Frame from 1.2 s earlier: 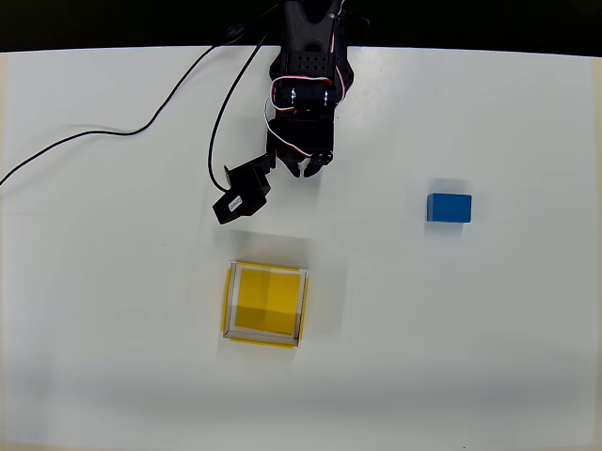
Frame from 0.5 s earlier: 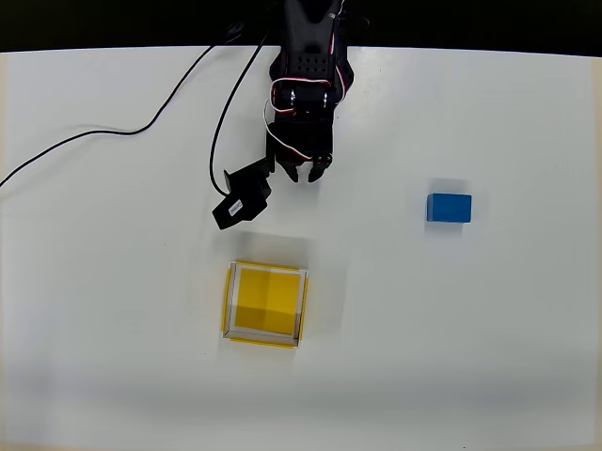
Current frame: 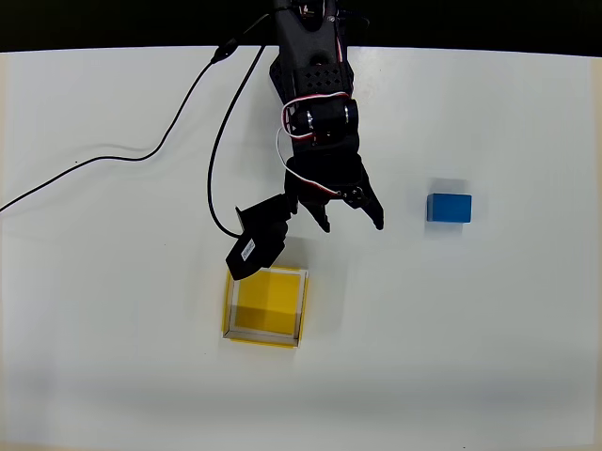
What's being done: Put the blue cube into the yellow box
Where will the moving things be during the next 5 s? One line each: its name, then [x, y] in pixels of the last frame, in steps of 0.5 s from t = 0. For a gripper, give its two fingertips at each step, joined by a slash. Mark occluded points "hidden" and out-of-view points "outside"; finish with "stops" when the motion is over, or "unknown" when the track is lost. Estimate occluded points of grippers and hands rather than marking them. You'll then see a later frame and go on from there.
blue cube: [449, 208] [449, 208] [449, 208] [449, 208] [449, 208] [449, 207] [448, 206] [447, 205] [444, 206] [417, 255] [363, 312]
gripper: [328, 231]/[371, 232] [376, 245]/[425, 248] [417, 242]/[477, 213] [452, 233]/[490, 184] [461, 217]/[491, 169] [433, 214]/[462, 167] [433, 216]/[458, 174] [441, 219]/[459, 186] [441, 216]/[453, 196] [412, 265]/[426, 247] [360, 333]/[379, 316]

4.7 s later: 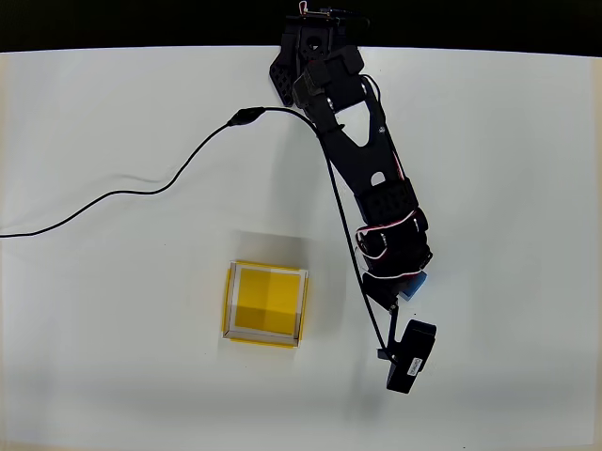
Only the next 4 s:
blue cube: [404, 279] [335, 334] [265, 325] [265, 319] [264, 312] [263, 305] stops
gripper: [395, 292]/[412, 274] [322, 350]/[344, 335] [249, 336]/[273, 327] [245, 317]/[268, 310] [247, 312]/[279, 304] [263, 339]/[288, 332] [301, 265]/[301, 265] [303, 202]/[303, 202] [300, 181]/[300, 181]

